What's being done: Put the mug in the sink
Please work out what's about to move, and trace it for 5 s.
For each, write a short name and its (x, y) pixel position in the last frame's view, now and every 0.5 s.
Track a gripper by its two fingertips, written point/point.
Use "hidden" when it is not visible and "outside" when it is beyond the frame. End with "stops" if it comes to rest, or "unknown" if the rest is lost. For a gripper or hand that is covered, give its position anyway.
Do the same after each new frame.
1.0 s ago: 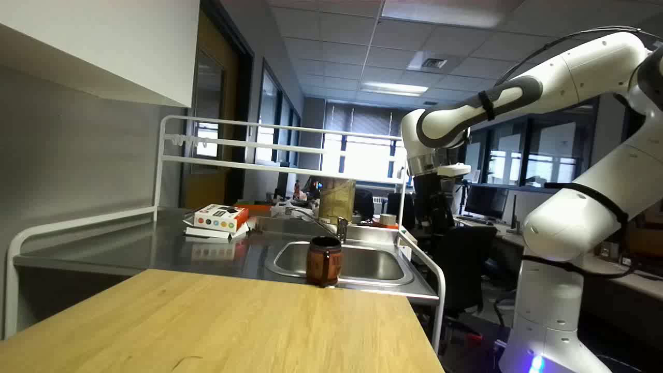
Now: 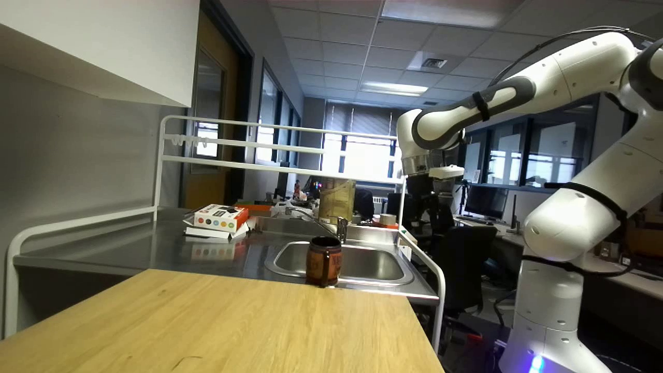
gripper: (434, 228)/(419, 233) (388, 227)/(369, 234) (346, 228)/(323, 234) (333, 231)/(309, 237) (331, 222)/(306, 227) (337, 211)/(311, 215) (352, 228)/(326, 234) (356, 242)/(334, 247) (347, 249)/(339, 250) (342, 248)/(338, 249) (347, 240)/(344, 240)

